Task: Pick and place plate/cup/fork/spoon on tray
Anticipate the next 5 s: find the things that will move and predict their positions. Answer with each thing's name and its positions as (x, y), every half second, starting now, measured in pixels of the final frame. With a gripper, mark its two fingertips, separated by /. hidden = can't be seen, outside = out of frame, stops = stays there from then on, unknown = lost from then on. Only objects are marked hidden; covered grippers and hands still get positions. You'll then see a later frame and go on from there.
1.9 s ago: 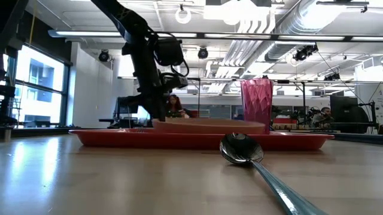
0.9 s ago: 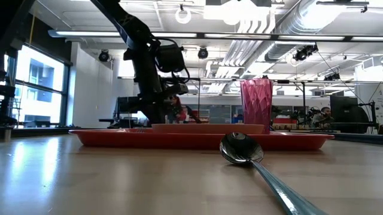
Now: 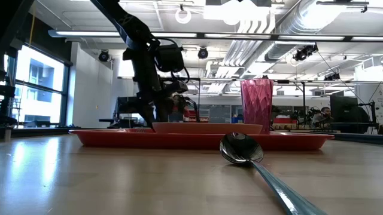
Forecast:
metal spoon: (268, 174) (268, 174) (268, 174) (268, 174) (268, 174) (268, 174) (268, 174) (268, 174) (267, 174) (265, 174) (216, 148)
robot's left gripper: (157, 131)/(164, 129) (154, 104)/(161, 101) (149, 50)/(155, 44) (136, 4)/outside outside outside outside outside outside outside outside
robot's right gripper: outside/(237, 1) outside/(235, 1) outside/(243, 1) outside outside/(231, 1) (240, 12)/(254, 18) (244, 53)/(269, 61) (225, 134)/(260, 140) (230, 165)/(267, 169) (249, 184)/(252, 184) (216, 161)/(217, 161)

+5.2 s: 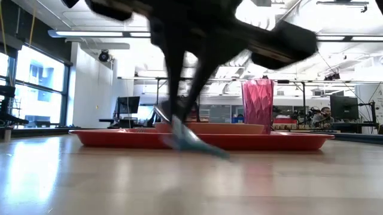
metal spoon: (184, 130) (119, 62) (120, 69) (134, 86) (135, 101) (139, 119) (142, 124) (144, 130) stops
robot's right gripper: (174, 124)/(175, 124) (121, 64)/(121, 64) (119, 69)/(119, 69) (133, 81)/(133, 81) (133, 102)/(133, 102) (138, 119)/(138, 119) (139, 126)/(139, 126) (141, 130)/(141, 130) (142, 131)/(143, 131) stops

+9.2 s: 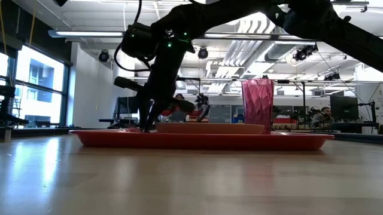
robot's left gripper: outside outside outside outside outside outside outside (100, 1)/outside (110, 6)/(113, 1) (126, 19)/(129, 14) (128, 11)/(131, 6)
robot's right gripper: (142, 130)/(143, 131) (140, 129)/(147, 132) (135, 119)/(142, 122) (138, 103)/(145, 106) (147, 89)/(152, 92) (154, 90)/(158, 92) (155, 105)/(159, 107) (150, 80)/(154, 82) (170, 34)/(174, 37) (190, 8)/(193, 12) outside

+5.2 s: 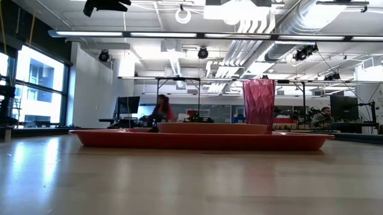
salmon-pink plate: (212, 129) (212, 129) (212, 129) (212, 129) (212, 129) (212, 129) (209, 129) (207, 129) (205, 129) stops
robot's right gripper: outside outside/(246, 6) (268, 55)/(270, 61) (274, 97)/(278, 103) (266, 116)/(271, 121) (262, 124)/(268, 129) (257, 122)/(263, 127) (255, 122)/(261, 128) (253, 120)/(259, 126) (245, 72)/(247, 78) (272, 48)/(271, 55)

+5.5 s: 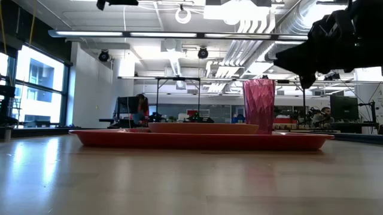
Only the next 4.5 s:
robot's left gripper: (139, 4)/outside (150, 28)/(152, 27) (135, 60)/(140, 58) (133, 71)/(140, 68) (130, 88)/(136, 86) (123, 108)/(130, 106) (140, 107)/(146, 106) (153, 97)/(156, 94) (153, 94)/(153, 92) (153, 108)/(152, 106)
robot's right gripper: (275, 55)/(273, 61) (276, 79)/(275, 83) (278, 90)/(279, 95) (281, 101)/(282, 105) (283, 105)/(284, 109) (283, 106)/(285, 110) stops

